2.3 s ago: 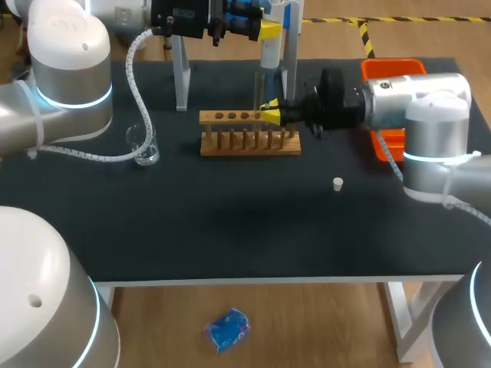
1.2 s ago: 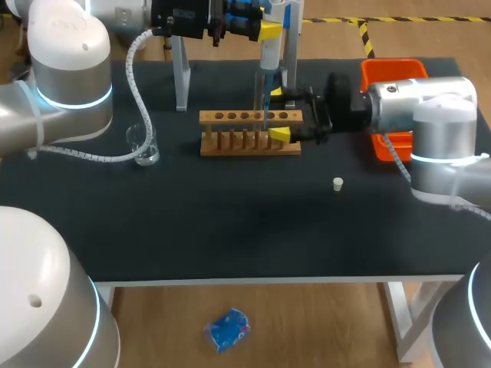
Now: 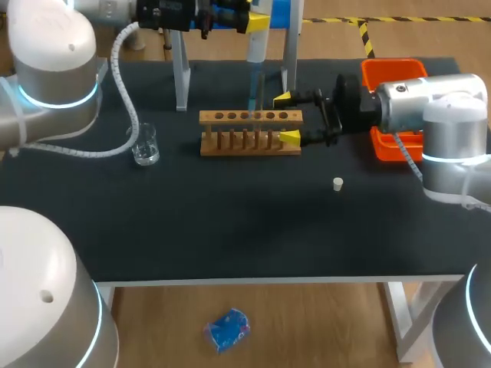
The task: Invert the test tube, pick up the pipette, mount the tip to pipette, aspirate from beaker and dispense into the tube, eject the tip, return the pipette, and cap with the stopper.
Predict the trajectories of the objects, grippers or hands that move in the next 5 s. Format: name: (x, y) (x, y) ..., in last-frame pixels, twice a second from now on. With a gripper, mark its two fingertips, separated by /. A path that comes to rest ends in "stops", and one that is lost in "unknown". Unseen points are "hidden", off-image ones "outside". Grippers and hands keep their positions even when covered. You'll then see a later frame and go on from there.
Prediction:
white pipette with blue tip: (258, 38) (226, 58) (213, 73) (200, 74) (166, 84) (160, 84) (156, 82) (143, 77) (130, 73) (127, 72) (126, 76)
robot's left gripper: (267, 10)/(269, 19) (227, 35)/(230, 43) (217, 49)/(220, 58) (205, 48)/(209, 57) (166, 60)/(171, 68) (163, 61)/(167, 70) (156, 58)/(160, 67) (134, 49)/(139, 59) (128, 47)/(132, 57) (127, 49)/(131, 59) (126, 53)/(130, 61)
robot's right gripper: (277, 135)/(270, 105) (277, 135)/(270, 105) (277, 135)/(270, 105) (272, 143)/(267, 111) (245, 147)/(240, 114) (234, 145)/(229, 113) (232, 145)/(227, 112) (212, 142)/(211, 110) (195, 160)/(197, 130) (183, 162)/(184, 132) (178, 167)/(181, 138)

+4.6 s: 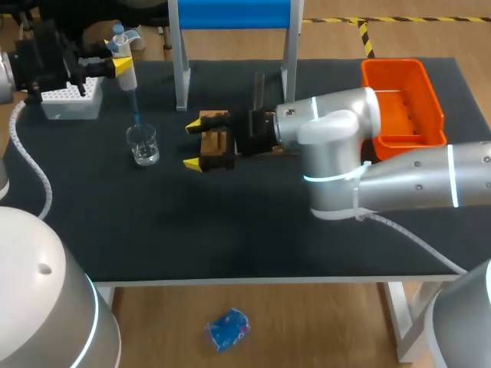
white pipette with blue tip: (127, 73) (126, 77) (126, 77) (128, 83) (132, 89) (133, 94) stops
robot's left gripper: (127, 50)/(131, 59) (125, 53)/(129, 62) (125, 53)/(129, 62) (133, 58)/(137, 66) (131, 67)/(135, 75) (134, 72)/(138, 80) stops
robot's right gripper: (182, 163)/(184, 133) (177, 169)/(180, 140) (175, 168)/(179, 139) (175, 168)/(179, 139) (175, 168)/(179, 139) (175, 168)/(179, 139) (175, 168)/(179, 139) (173, 157)/(176, 128) (169, 125)/(171, 91) (170, 110)/(172, 74) (166, 88)/(167, 51)

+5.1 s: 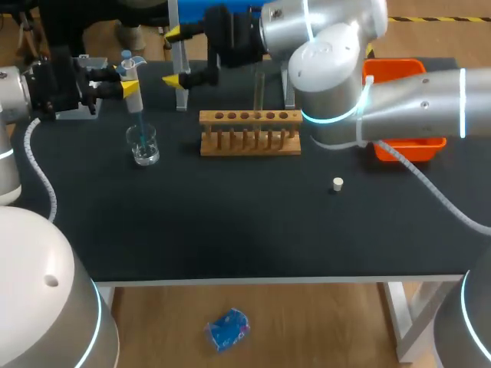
robot's right gripper: (162, 81)/(164, 44) (145, 57)/(145, 26) (135, 38)/(135, 35) (122, 45)/(122, 45) (118, 47)/(118, 47) (117, 49)/(117, 49) (118, 54)/(118, 54) (120, 60)/(120, 60) (120, 61)/(120, 61) (118, 55)/(118, 55) (117, 45)/(117, 45)

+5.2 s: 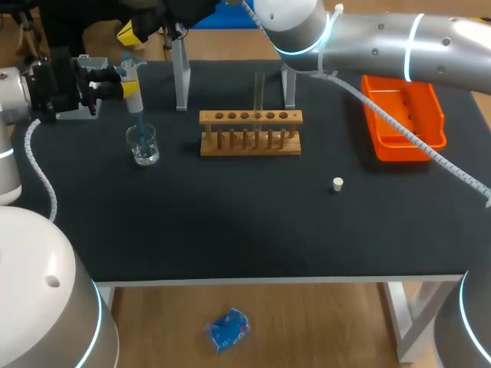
white pipette with blue tip: (134, 97) (134, 97) (134, 97) (134, 97) (134, 97) (134, 97) (134, 97) (134, 96) (133, 94) (133, 93) (130, 82)
robot's left gripper: (134, 74)/(137, 82) (134, 74)/(137, 82) (134, 74)/(137, 82) (134, 74)/(137, 82) (134, 74)/(137, 82) (134, 74)/(137, 82) (134, 74)/(137, 82) (134, 74)/(137, 82) (134, 74)/(137, 82) (134, 74)/(137, 81) (129, 59)/(133, 67)
robot's right gripper: (118, 42)/(118, 42) (143, 38)/(143, 27) (179, 65)/(180, 34) (180, 67)/(181, 35) (219, 51)/(224, 19) (282, 69)/(288, 39) (291, 74)/(296, 44) (291, 91)/(295, 62) (300, 97)/(305, 69) stops

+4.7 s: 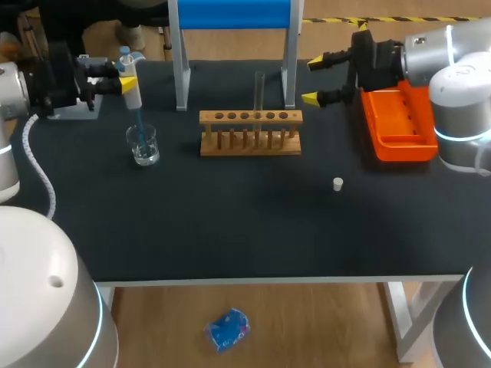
white pipette with blue tip: (133, 92) (129, 76) (126, 64) (127, 60) (138, 48) (168, 23) (190, 10) (199, 8) (208, 7) (215, 4) (227, 2)
robot's left gripper: (132, 70)/(136, 77) (129, 52)/(133, 61) (128, 35)/(132, 44) (128, 36)/(132, 45) (139, 23)/(143, 31) outside/(180, 1) outside outside outside outside outside

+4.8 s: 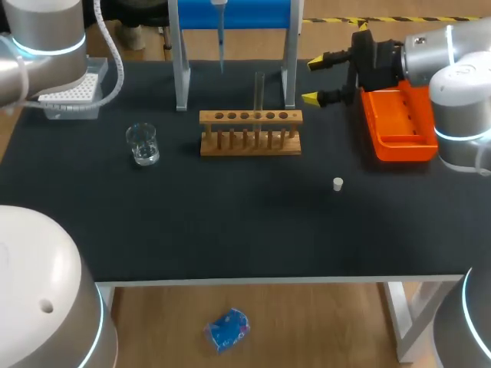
white pipette with blue tip: (219, 2) (239, 2) (250, 2) (250, 2) (250, 2) (254, 2) (261, 2) stops
robot's right gripper: (301, 98)/(305, 69) (301, 98)/(305, 69) (299, 100)/(303, 71) (276, 103)/(280, 74) (279, 102)/(285, 73) stops

